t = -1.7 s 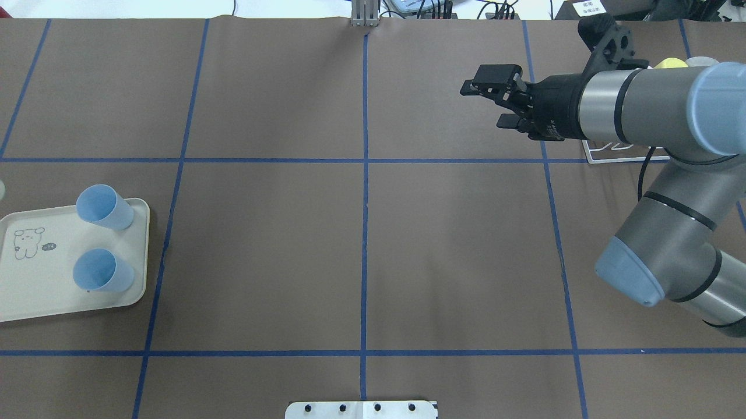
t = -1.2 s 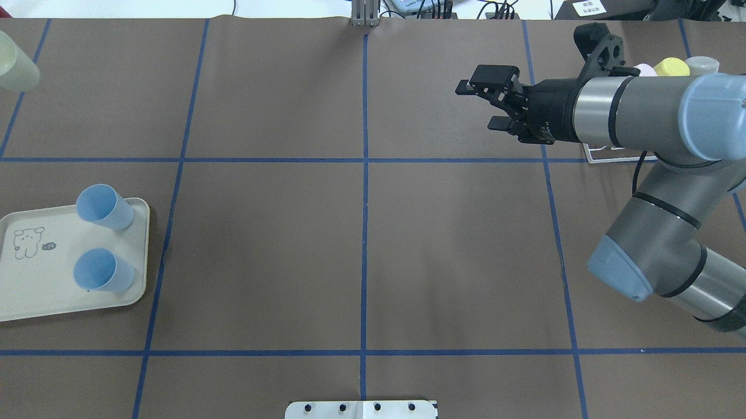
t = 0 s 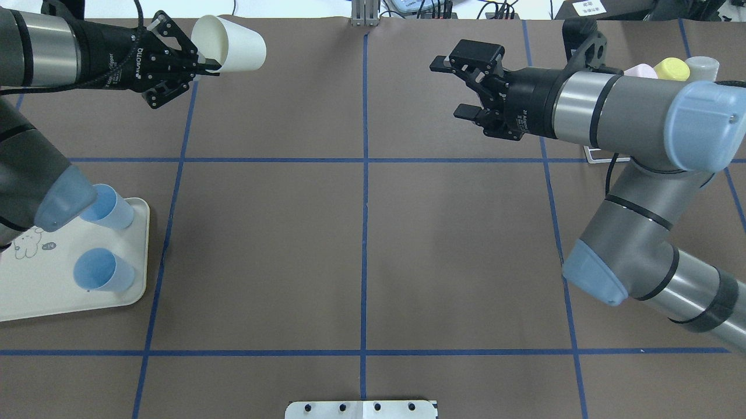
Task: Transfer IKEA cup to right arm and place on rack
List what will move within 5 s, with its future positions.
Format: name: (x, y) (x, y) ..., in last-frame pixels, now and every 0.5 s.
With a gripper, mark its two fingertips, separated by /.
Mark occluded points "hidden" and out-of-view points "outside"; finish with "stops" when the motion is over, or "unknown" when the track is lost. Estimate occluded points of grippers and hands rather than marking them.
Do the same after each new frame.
cream white cup: (230, 45) (255, 35) (271, 52) (302, 74) (322, 89) (331, 98) (337, 104) (344, 106) (350, 107) stops
robot's left gripper: (219, 69)/(219, 67) (255, 62)/(255, 60) (277, 82)/(276, 81) (307, 105)/(306, 103) (327, 121)/(326, 119) (334, 127)/(333, 126) (339, 133)/(339, 131) (349, 136)/(348, 135) (353, 136)/(352, 134) stops
robot's right gripper: (433, 66)/(455, 109) (378, 63)/(397, 114) (369, 53)/(379, 111) (368, 57)/(377, 113) (365, 59)/(375, 114) (364, 62)/(374, 117) (361, 64)/(372, 119) (351, 62)/(363, 117) (350, 64)/(362, 118) (349, 64)/(361, 118) (348, 69)/(357, 113)

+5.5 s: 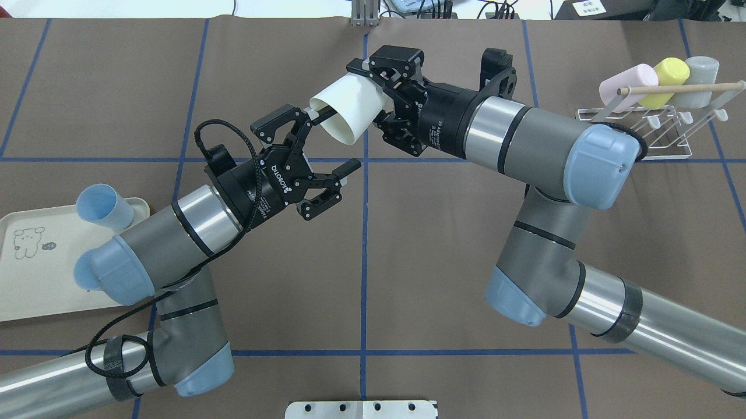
cream white cup: (351, 106) (386, 78) (481, 68) (577, 58) (668, 57) (742, 85) (742, 96) (741, 104) (738, 102) stops
robot's left gripper: (357, 157)/(338, 111) (352, 162)/(330, 109) (333, 159)/(321, 114) (297, 153)/(303, 117) (255, 146)/(274, 115) (237, 141)/(261, 110) (233, 143)/(258, 113) (183, 151)/(215, 132) (123, 140)/(162, 128) (64, 133)/(108, 128) (52, 135)/(97, 131)
robot's right gripper: (351, 67)/(360, 107) (379, 37)/(387, 76) outside/(446, 32) (542, 11)/(562, 33) (676, 26)/(706, 39) outside outside outside outside (741, 66)/outside (741, 67)/outside

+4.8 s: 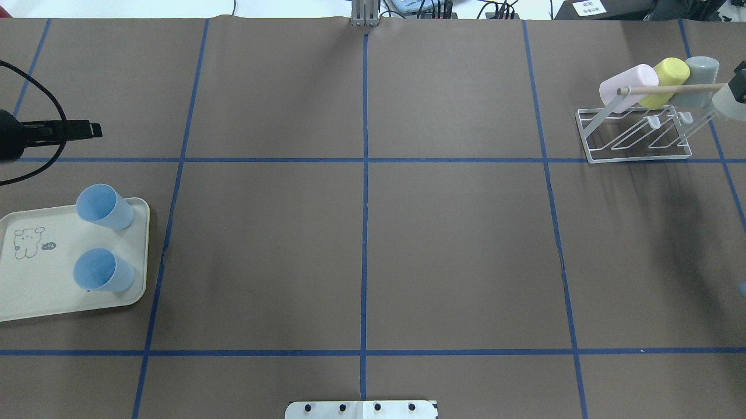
cream white cup: (734, 100) (733, 102) (731, 107) (729, 111) (726, 115) (719, 120) (711, 125) stops
robot's left gripper: (53, 134)/(98, 130) (51, 135)/(97, 131) (51, 135)/(97, 131) (51, 135)/(97, 131) (51, 135)/(96, 131) (51, 135)/(96, 131) (41, 134)/(86, 129) (2, 139)/(49, 139) outside/(24, 181) outside/(39, 220) (36, 264)/(81, 254)
robot's right gripper: (741, 66)/outside (736, 70)/outside (734, 77)/outside (732, 82)/outside (731, 84)/outside (730, 88)/outside (727, 80)/outside (719, 75)/outside (689, 73)/(737, 80) (620, 62)/(657, 78) (566, 62)/(597, 85)

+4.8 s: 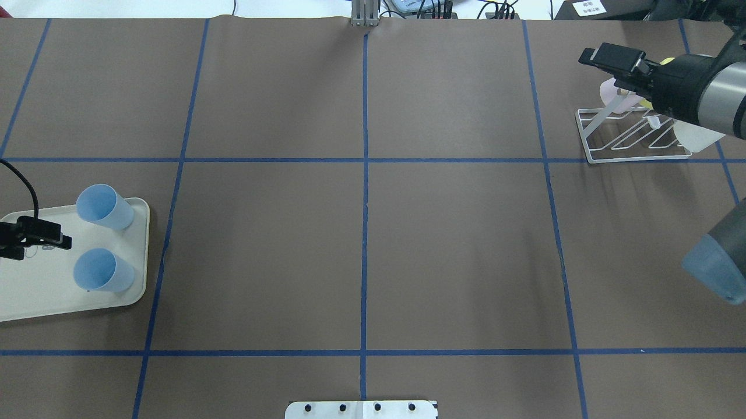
light blue cup: (104, 271) (104, 271) (104, 271) (104, 271) (104, 271) (93, 269) (71, 244) (98, 190) (174, 133) (235, 103) (253, 92)
robot's left gripper: (23, 253)/(67, 243) (41, 271)/(85, 261) (45, 278)/(89, 269) (51, 281)/(93, 273) (66, 283)/(95, 278) (81, 281)/(82, 281) (58, 261)/(59, 260) (61, 209)/(62, 208) (155, 154)/(157, 153) (231, 119)/(231, 118) (252, 116)/(252, 115)
robot's right gripper: (583, 57)/(615, 79) (556, 67)/(587, 91) (552, 71)/(583, 95) (550, 74)/(581, 97) (549, 75)/(580, 99) (547, 78)/(578, 100) (541, 82)/(572, 104) (532, 89)/(561, 112) (500, 96)/(522, 125) (449, 90)/(468, 126) (402, 84)/(418, 128)

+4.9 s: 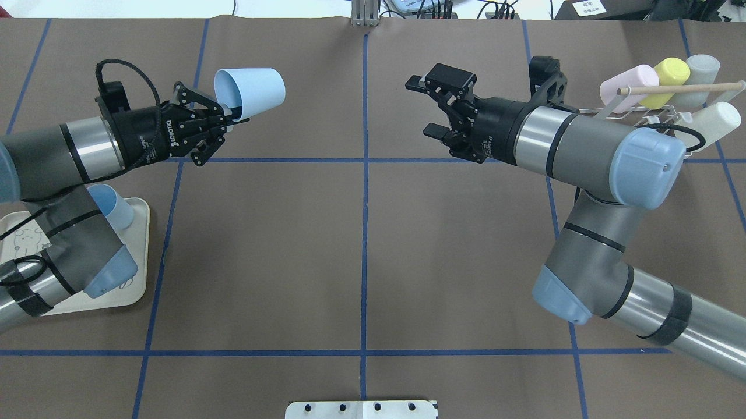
light blue cup: (249, 92) (281, 92) (303, 89) (317, 89) (328, 91) (339, 96) (351, 102) (359, 106) stops
robot's left gripper: (249, 114)/(249, 112) (282, 117)/(282, 115) (309, 116)/(309, 114) (319, 116)/(319, 114) (331, 118)/(331, 117) (346, 129)/(345, 127) (356, 132)/(355, 130) (362, 131)/(361, 129) (362, 130)/(361, 129) (363, 132)/(363, 130) (368, 132)/(368, 130)
robot's right gripper: (409, 84)/(425, 127) (375, 83)/(386, 129) (368, 78)/(377, 126) (365, 72)/(373, 122) stops

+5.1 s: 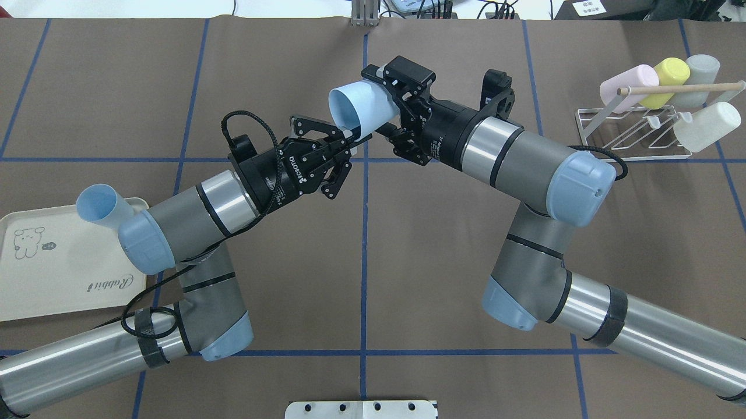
light blue cup: (365, 107) (369, 107) (373, 107) (381, 106) (428, 92) (479, 77) (535, 63) (611, 64) (687, 71) (720, 79) (722, 90)
robot's left gripper: (369, 132)/(368, 130) (368, 132)/(368, 130) (370, 137)/(365, 122) (362, 155)/(345, 104) (344, 147)/(328, 98) (300, 149)/(295, 111) (256, 144)/(270, 113) (192, 146)/(221, 122) (137, 146)/(172, 126) (85, 145)/(126, 131) (76, 146)/(117, 133)
robot's right gripper: (366, 73)/(373, 121) (365, 74)/(372, 120) (363, 78)/(368, 114) (378, 72)/(382, 108) (420, 55)/(425, 87) (476, 51)/(487, 74) (522, 37)/(544, 54) (596, 45)/(627, 54) (667, 55)/(708, 57) (700, 64)/(745, 63) (699, 78)/(742, 77)

